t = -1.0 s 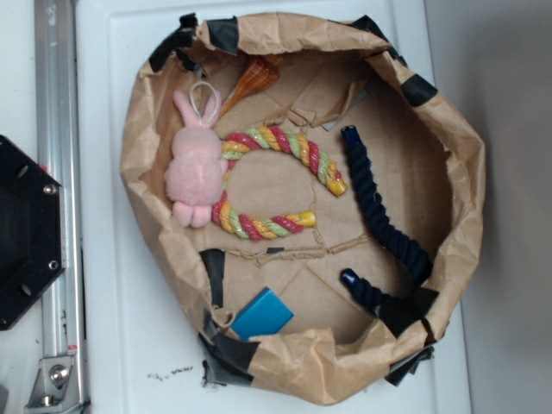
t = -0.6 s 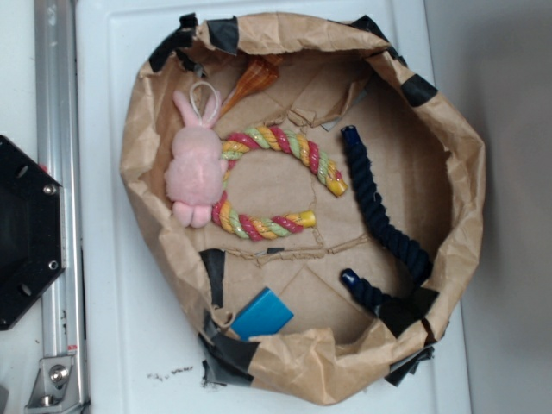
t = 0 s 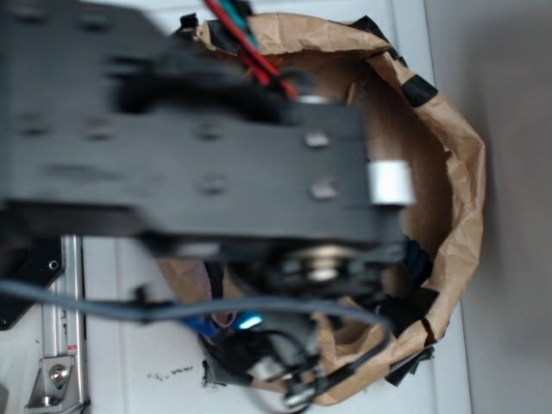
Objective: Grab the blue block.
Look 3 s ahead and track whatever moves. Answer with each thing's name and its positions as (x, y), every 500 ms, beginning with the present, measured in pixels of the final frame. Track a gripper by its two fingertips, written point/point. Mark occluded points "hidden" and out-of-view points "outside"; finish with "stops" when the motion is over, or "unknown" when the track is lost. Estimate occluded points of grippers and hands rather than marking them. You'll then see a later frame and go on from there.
blue block: hidden (262, 317) (262, 317) (258, 319) (243, 313) (241, 260) (247, 212)
black robot gripper: (210, 260)/(249, 323) (247, 247)/(290, 304) (254, 255)/(298, 306) (238, 285)/(282, 324) (224, 292)/(263, 321) (223, 238)/(260, 274) (229, 190)/(267, 231)

